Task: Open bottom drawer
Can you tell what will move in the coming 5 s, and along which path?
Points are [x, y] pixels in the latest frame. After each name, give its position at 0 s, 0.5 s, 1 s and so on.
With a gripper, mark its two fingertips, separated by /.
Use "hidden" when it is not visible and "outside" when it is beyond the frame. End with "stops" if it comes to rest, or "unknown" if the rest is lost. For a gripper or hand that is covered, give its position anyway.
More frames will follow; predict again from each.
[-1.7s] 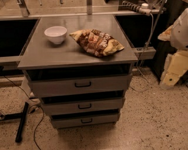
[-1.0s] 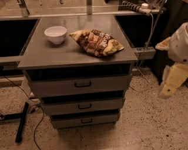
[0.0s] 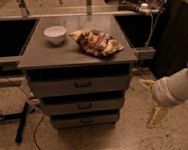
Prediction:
robot gripper: [139, 81]/[149, 128] [135, 87]/[144, 131] [131, 92]/[139, 134] [127, 97]/[133, 137] [124, 100]/[127, 137] [123, 101]/[125, 136] [120, 102]/[122, 135] [117, 105]/[119, 134] [116, 107]/[118, 135] [115, 108]/[117, 134] [113, 110]/[115, 135]

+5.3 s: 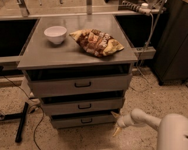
robot gripper: [111, 112]/[113, 136] [109, 112]/[111, 135] [107, 110]/[108, 133] [106, 110]/[107, 132] [106, 111]/[106, 128] [105, 112]/[105, 125] [105, 113]/[105, 121] [105, 115]/[105, 123] [105, 115]/[105, 123] [105, 115]/[105, 123] [106, 115]/[105, 125]

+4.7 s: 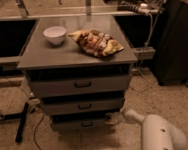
gray drawer with black handle: [85, 122] [85, 122] [86, 123] [86, 125] [86, 126] [86, 126] [86, 126] [86, 125] [86, 127] [86, 129] [86, 129]
robot gripper: [105, 115]/[105, 122] [106, 115]/[106, 126] [107, 118]/[106, 127] [107, 121]/[107, 127] [108, 124]/[108, 130] [107, 123]/[108, 129] [108, 119]/[109, 134] [110, 117]/[110, 140] [110, 122]/[109, 137] [109, 127]/[109, 134] [109, 128]/[110, 135]

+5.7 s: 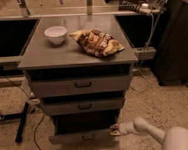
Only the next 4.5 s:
gray drawer with black handle: [86, 129] [86, 128] [86, 129] [86, 131] [86, 132] stops
robot gripper: [110, 127]/[110, 133] [110, 127]/[110, 134] [110, 127]/[110, 137] [111, 131]/[111, 138] [111, 134]/[112, 140] [112, 135]/[112, 141] [112, 135]/[112, 141] [112, 135]/[112, 141] [112, 130]/[114, 145] [113, 126]/[116, 149]

